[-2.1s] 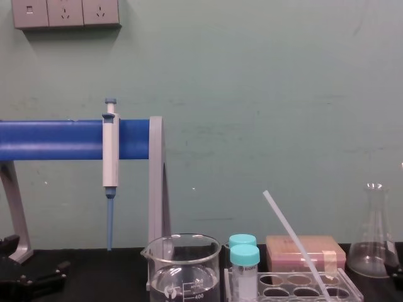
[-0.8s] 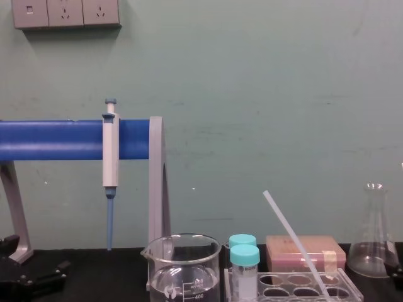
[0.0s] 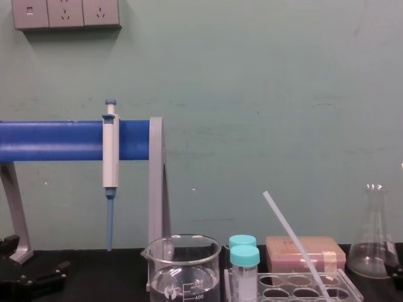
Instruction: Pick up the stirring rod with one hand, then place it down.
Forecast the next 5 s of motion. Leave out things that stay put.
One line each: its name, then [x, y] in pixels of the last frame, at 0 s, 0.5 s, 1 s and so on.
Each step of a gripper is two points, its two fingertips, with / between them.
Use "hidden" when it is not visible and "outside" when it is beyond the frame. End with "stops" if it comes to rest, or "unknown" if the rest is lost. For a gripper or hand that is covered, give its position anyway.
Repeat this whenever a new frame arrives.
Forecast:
translucent white stirring rod: [302, 254] [302, 254] [302, 254] [302, 254] [302, 254] [302, 254] [302, 254] [302, 254] [303, 253] [305, 252] [307, 239]
right black gripper: [387, 269]/[402, 240] [382, 259]/[402, 230] [357, 232]/[390, 202] [316, 219]/[350, 187] [284, 225]/[312, 196] [271, 231]/[297, 204] [266, 235]/[291, 208] [266, 233]/[287, 211] [272, 227]/[282, 216] [278, 223]/[284, 218] [282, 209]/[289, 204]

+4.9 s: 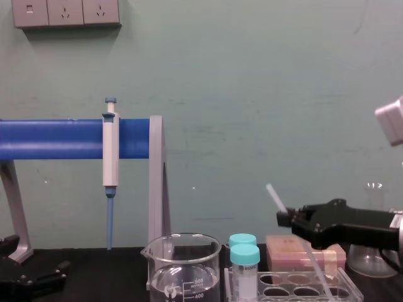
translucent white stirring rod: [306, 248] [312, 205] [328, 157] [348, 166] [349, 174] stops
right black gripper: [280, 218]/[286, 214] [292, 169]/[300, 165] [310, 123]/[318, 118] [332, 128]/[341, 125] [332, 136]/[342, 133] stops

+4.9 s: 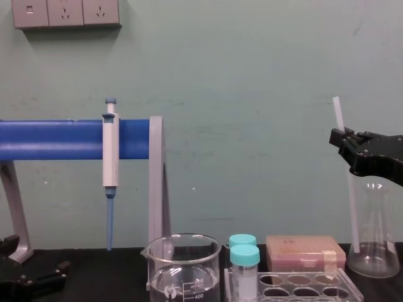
translucent white stirring rod: [349, 176] [349, 176] [349, 176] [341, 178] [326, 186] [320, 195] [317, 208] [315, 223] [315, 240] [315, 245] [312, 246]
right black gripper: [332, 136]/[342, 133] [332, 136]/[342, 133] [332, 136]/[342, 133] [325, 139]/[335, 136] [310, 146]/[320, 144] [303, 156]/[313, 153] [300, 169]/[310, 167] [298, 185]/[307, 182] [297, 202]/[305, 199] [296, 207]/[305, 204] [293, 208]/[305, 203]

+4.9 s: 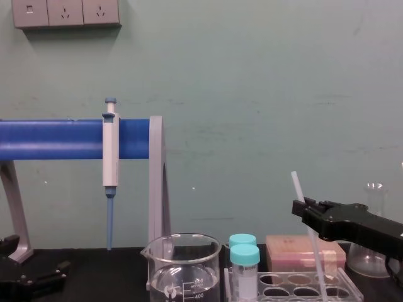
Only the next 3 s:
translucent white stirring rod: [314, 245] [307, 252] stops
right black gripper: [295, 208]/[305, 203] [285, 209]/[308, 201] [281, 211]/[313, 200] [287, 189]/[323, 178] [309, 199]/[348, 189] [335, 219]/[376, 211] [350, 231]/[393, 223]

